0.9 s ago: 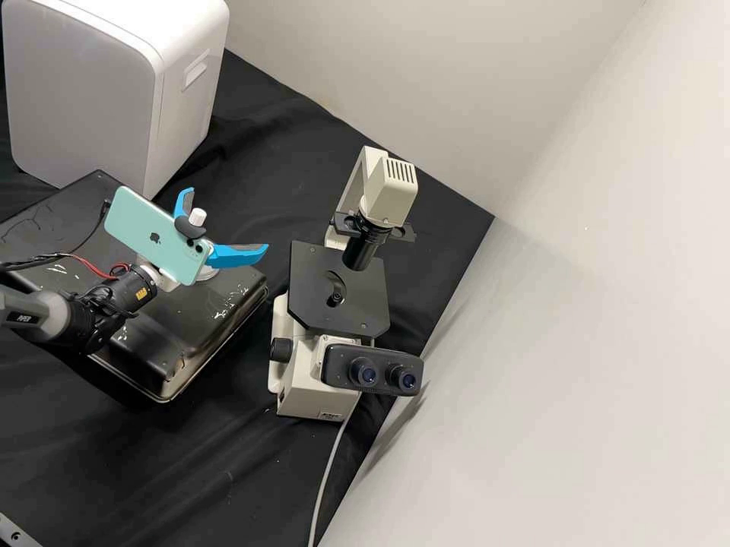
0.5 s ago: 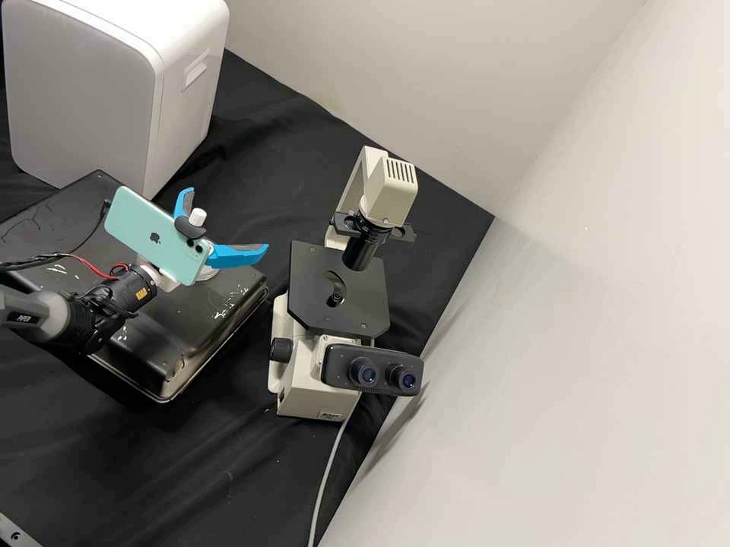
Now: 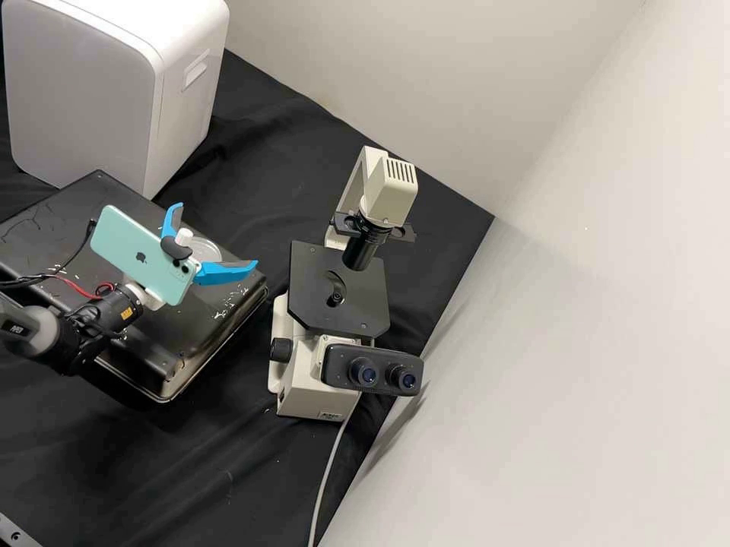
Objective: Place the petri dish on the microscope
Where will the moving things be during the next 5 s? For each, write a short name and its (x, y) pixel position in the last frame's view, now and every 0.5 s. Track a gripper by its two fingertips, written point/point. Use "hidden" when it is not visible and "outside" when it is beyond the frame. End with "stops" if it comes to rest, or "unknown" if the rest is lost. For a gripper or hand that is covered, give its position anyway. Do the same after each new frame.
clear petri dish: (193, 259) (193, 259) (193, 259) (193, 258) (195, 258) (197, 258) (199, 258) (201, 257) (204, 257) (207, 265) (219, 263)
blue two-finger gripper: (182, 204)/(258, 261) (171, 220)/(246, 278) (168, 229)/(242, 285) (168, 226)/(243, 281) (172, 223)/(245, 275) (174, 223)/(243, 273) (177, 223)/(242, 270) (184, 226)/(240, 265) (189, 225)/(242, 264) (195, 231)/(246, 275) (209, 225)/(261, 274)

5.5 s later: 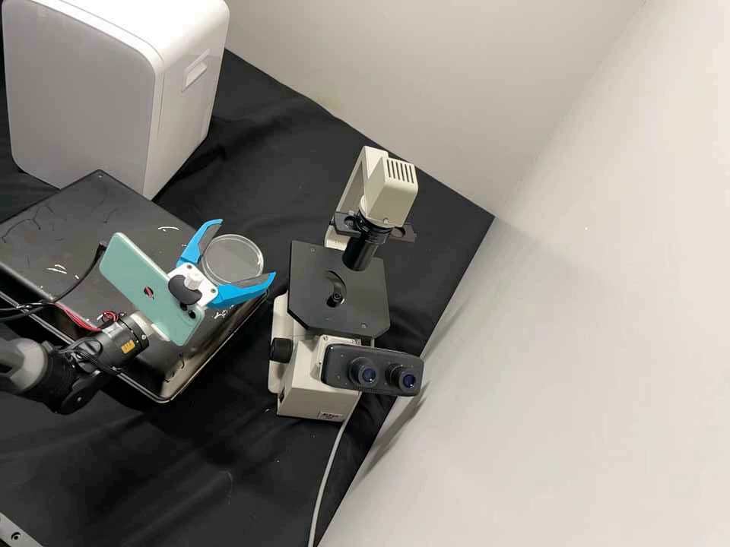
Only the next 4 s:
clear petri dish: (232, 260) (246, 263) (264, 269) (282, 270) (300, 270) (312, 267) stops
blue two-finger gripper: (222, 220)/(275, 273) (238, 224)/(288, 277) (258, 232)/(304, 283) (277, 234)/(322, 284) (295, 235)/(337, 283) (305, 233)/(347, 279) stops

